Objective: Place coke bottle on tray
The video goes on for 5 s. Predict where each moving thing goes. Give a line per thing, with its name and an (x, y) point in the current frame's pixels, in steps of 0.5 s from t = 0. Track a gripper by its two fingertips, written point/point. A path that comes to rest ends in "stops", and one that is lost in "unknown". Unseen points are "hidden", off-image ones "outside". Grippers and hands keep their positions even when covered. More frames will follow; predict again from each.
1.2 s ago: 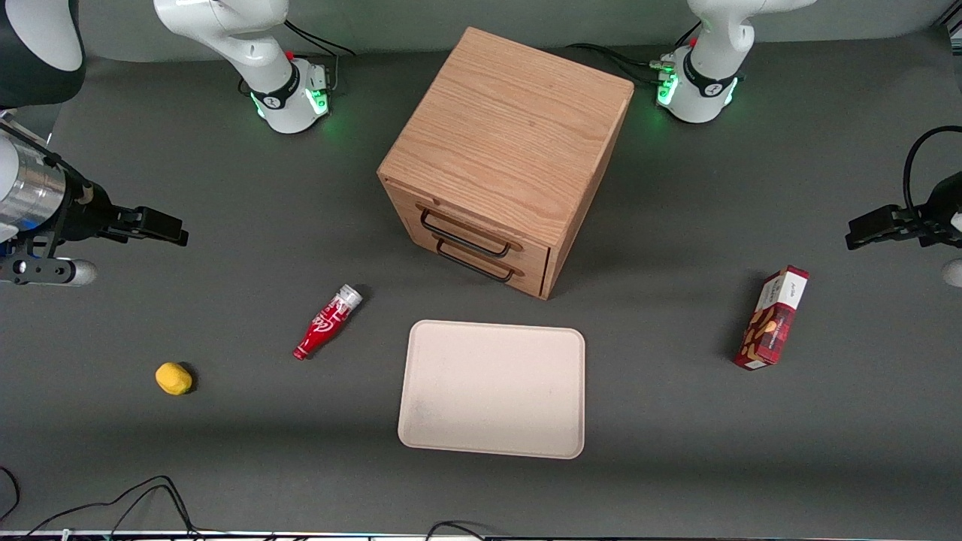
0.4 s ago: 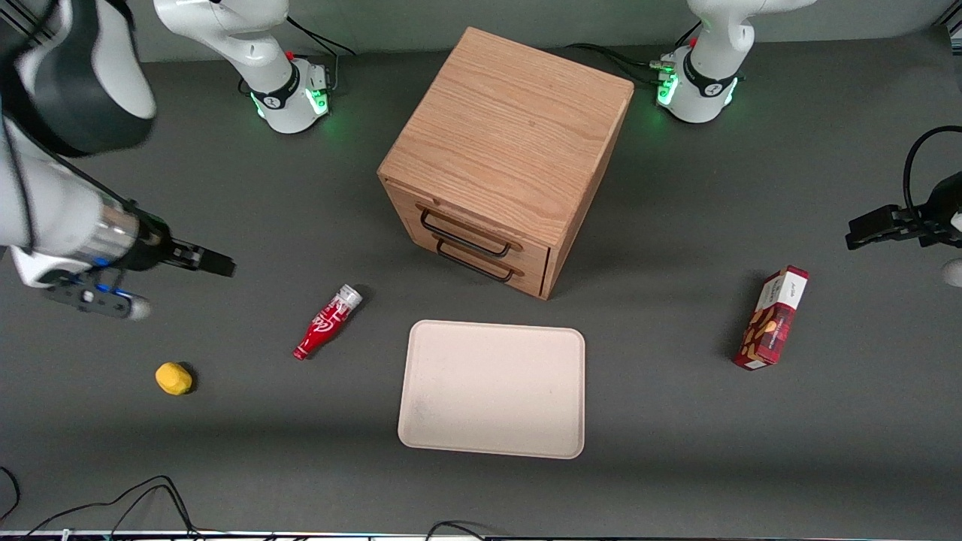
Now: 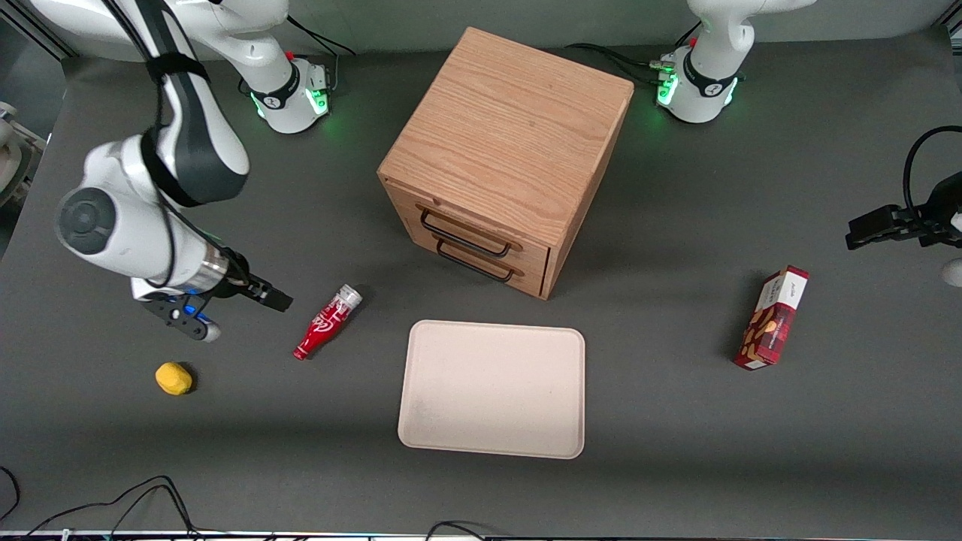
red coke bottle: (329, 320) (329, 320) (329, 320) (329, 320) (329, 320) (329, 322) (321, 325) (274, 320) (242, 317) (286, 342) (339, 365)
gripper: (253, 282)/(290, 304) (288, 293)/(315, 319) (309, 306)/(333, 333) (321, 306)/(345, 331) (322, 306)/(345, 331) (327, 313)/(342, 328) (323, 317)/(338, 332) (274, 312)/(293, 329) (197, 278)/(224, 292) (221, 314)/(250, 324) (326, 361)/(354, 363)

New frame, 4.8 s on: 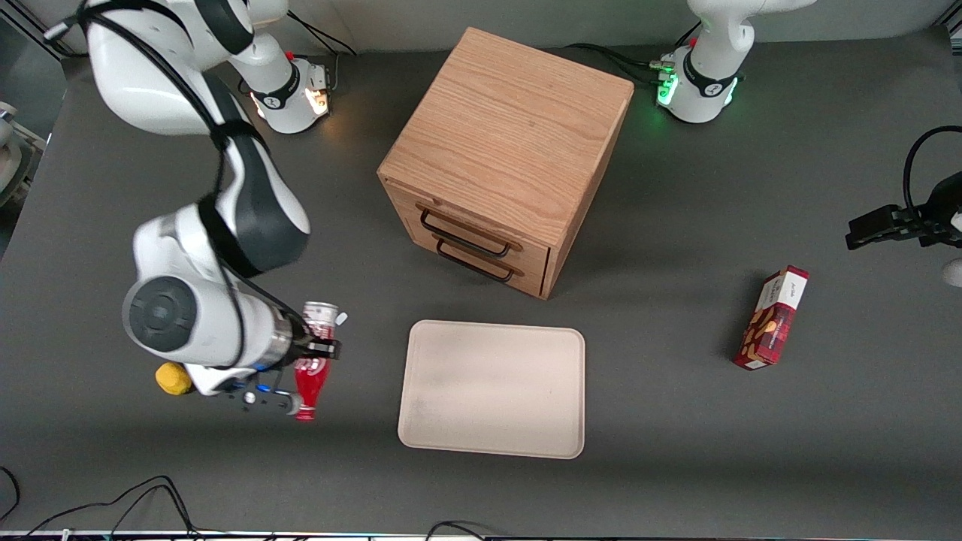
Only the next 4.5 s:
red coke bottle: (314, 358) (383, 379) (404, 392) (413, 389) (418, 389) (423, 389) stops
gripper: (305, 349)/(334, 353) (368, 371)/(395, 371) (391, 383)/(416, 386) (402, 380)/(425, 383) (401, 380)/(430, 383) (394, 381)/(435, 385) (394, 382)/(435, 386) (368, 364)/(414, 370) (270, 333)/(320, 344) (145, 268)/(199, 270)

